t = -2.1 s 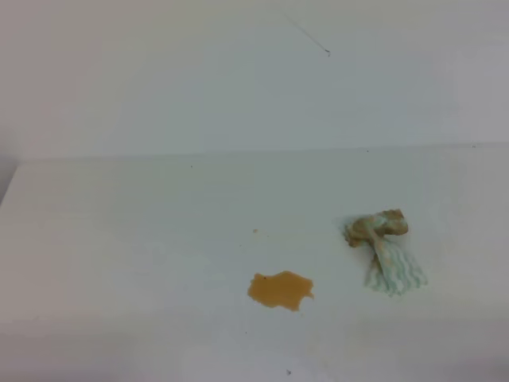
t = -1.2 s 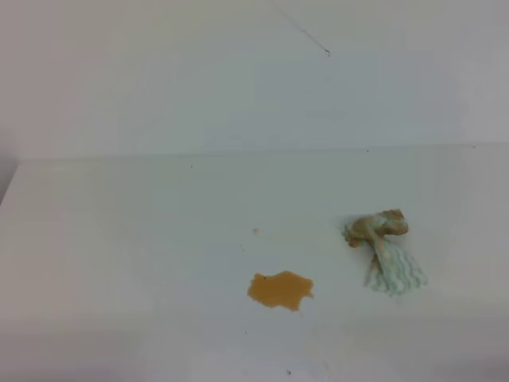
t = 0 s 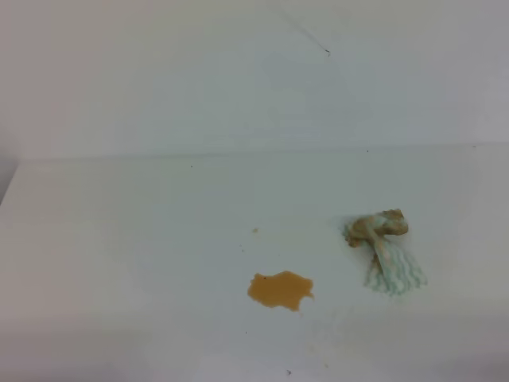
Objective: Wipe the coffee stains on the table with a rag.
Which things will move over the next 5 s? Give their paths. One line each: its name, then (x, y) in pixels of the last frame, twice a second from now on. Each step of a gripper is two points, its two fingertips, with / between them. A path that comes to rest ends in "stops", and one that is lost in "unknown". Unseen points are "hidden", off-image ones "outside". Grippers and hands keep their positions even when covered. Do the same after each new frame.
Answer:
stained green and white rag: (386, 251) (386, 251) (386, 251) (386, 251) (386, 251) (386, 251) (386, 251) (386, 251) (386, 251) (383, 251) (357, 256)
robot's right gripper: outside outside outside outside outside (462, 200)/(491, 164) (419, 231)/(434, 177) (380, 202)/(425, 179) (369, 214)/(414, 191) (375, 225)/(400, 212) (356, 214)/(356, 214)

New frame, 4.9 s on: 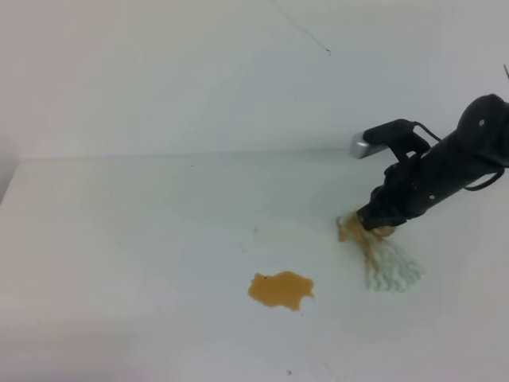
stained green and white rag: (380, 251) (281, 274) (264, 290) (288, 292) (323, 283) (298, 288) (335, 219) (402, 214) (415, 265) (421, 274) (421, 274)
robot's right gripper: (369, 215)/(370, 214) (274, 230)/(274, 230) (252, 259)/(252, 259) (294, 282)/(294, 281) (323, 270)/(323, 270) (287, 271)/(288, 270) (338, 198)/(339, 198) (410, 172)/(411, 172) (438, 234)/(442, 233) (418, 230)/(463, 215) (487, 187)/(490, 185)

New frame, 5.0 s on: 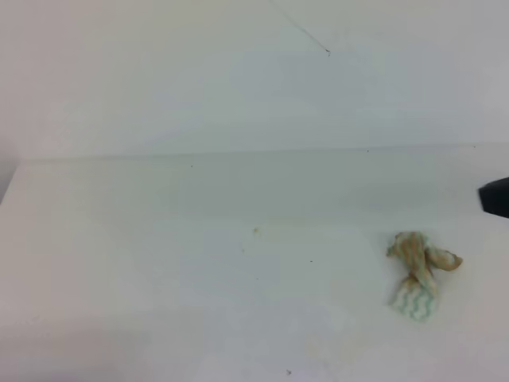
robot's right gripper: (487, 187)/(490, 185) outside outside outside outside outside outside outside outside outside outside

